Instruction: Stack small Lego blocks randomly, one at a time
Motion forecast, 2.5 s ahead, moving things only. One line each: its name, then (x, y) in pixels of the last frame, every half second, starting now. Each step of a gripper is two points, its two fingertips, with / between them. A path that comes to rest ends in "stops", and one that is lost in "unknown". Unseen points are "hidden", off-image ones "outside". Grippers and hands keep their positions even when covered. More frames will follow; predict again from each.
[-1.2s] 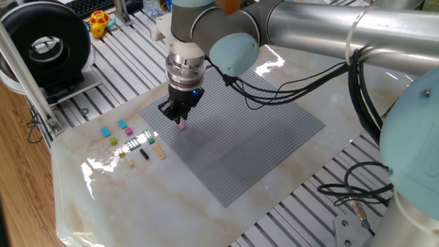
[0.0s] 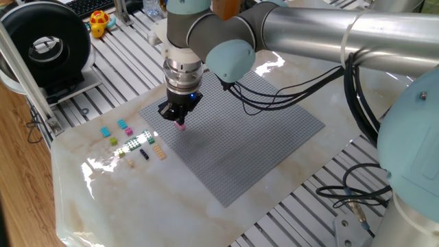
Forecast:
gripper: (179, 122)/(179, 122) (182, 121)/(182, 121) (174, 122)/(192, 112) (168, 120)/(187, 109) (170, 120)/(185, 111) (184, 117)/(185, 116)

